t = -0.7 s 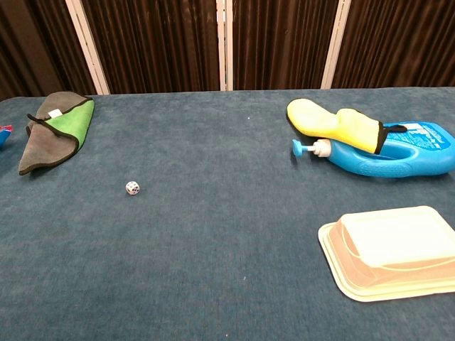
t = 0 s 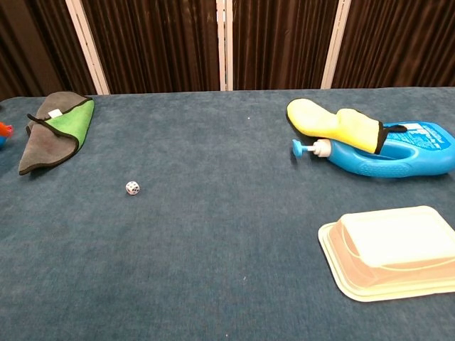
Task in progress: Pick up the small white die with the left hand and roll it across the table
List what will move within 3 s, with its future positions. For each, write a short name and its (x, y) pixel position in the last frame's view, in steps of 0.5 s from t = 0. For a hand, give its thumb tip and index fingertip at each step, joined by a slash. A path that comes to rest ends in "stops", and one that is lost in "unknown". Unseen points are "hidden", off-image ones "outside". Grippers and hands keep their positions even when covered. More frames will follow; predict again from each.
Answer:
small white die: (132, 188) (132, 188) (132, 188) (135, 178) (157, 166) (230, 176) (299, 193)
left robot hand with orange fingertips: (0, 167)/(10, 134) (91, 180)/(116, 156) (121, 190)/(138, 174) (129, 182)/(141, 171) (138, 153)/(156, 128) (117, 126)/(154, 63) (60, 134)/(93, 58)

